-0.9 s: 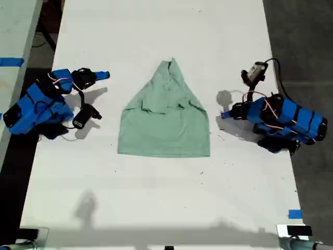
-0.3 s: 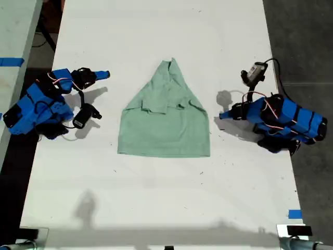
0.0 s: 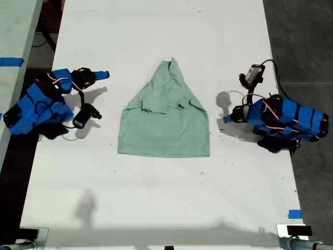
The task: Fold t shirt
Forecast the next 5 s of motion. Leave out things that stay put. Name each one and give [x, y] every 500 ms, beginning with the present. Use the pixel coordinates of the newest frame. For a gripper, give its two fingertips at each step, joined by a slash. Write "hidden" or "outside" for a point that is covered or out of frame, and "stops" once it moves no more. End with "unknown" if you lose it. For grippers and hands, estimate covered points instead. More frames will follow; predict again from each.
robot's right gripper: [227, 119]/[227, 119] [219, 137]/[207, 136] [209, 135]/[201, 134] [213, 134]/[213, 134] [203, 126]/[203, 126] [176, 138]/[175, 138] [180, 128]/[173, 130] [217, 119]/[216, 119] [220, 122]/[220, 122] stops

